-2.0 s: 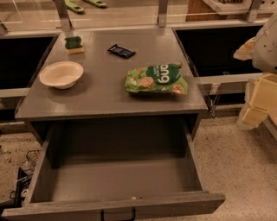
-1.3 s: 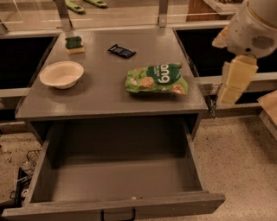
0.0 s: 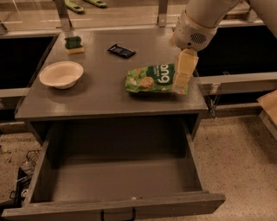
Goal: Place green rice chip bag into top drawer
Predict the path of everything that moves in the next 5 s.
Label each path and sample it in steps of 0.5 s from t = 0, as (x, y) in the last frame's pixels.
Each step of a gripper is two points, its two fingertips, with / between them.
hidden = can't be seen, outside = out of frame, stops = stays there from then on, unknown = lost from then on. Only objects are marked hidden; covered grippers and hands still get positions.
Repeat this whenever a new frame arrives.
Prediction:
robot gripper with yellow fingers: (178, 91)/(170, 43) (176, 89)/(169, 44) (173, 86)/(168, 43) (169, 87)/(164, 47) (167, 91)/(162, 53) (165, 94)/(159, 60) (164, 94)/(158, 63) (161, 89)/(158, 70) (161, 87)/(159, 74) (161, 85)/(159, 77) (161, 82)/(159, 74)

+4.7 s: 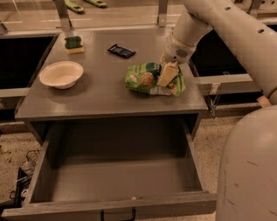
green rice chip bag: (155, 79) (156, 75) (158, 70) (160, 63) (162, 56) (161, 68) (159, 84) (158, 97) (158, 100) (159, 102) (160, 111)
robot gripper with yellow fingers: (161, 85)/(159, 77) (161, 80)/(159, 73) (163, 75)/(161, 67) (167, 69)/(164, 61) (170, 63)/(167, 55) (169, 76)/(166, 66) (168, 91)/(165, 82) (167, 103)/(164, 94) (167, 106)/(164, 97) (167, 108)/(164, 100) (169, 117)/(166, 109)

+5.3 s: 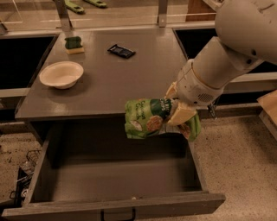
green rice chip bag: (162, 118) (155, 131) (149, 143) (144, 152) (145, 153) (145, 160) (145, 164) (144, 166) (143, 164) stops
robot gripper with yellow fingers: (171, 124)/(168, 116) (164, 136)/(161, 128) (157, 148)/(154, 141) (152, 157)/(150, 149) (153, 158)/(151, 150) (152, 165)/(150, 158) (152, 168)/(150, 161) (150, 170)/(148, 163) (148, 168)/(147, 162) stops

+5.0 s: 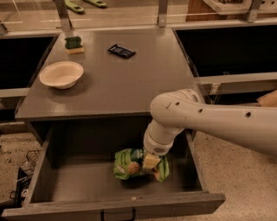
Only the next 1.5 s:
robot gripper with yellow fingers: (147, 168)/(145, 161) (147, 168)/(145, 162) (147, 169)/(145, 161) (147, 175)/(145, 152)

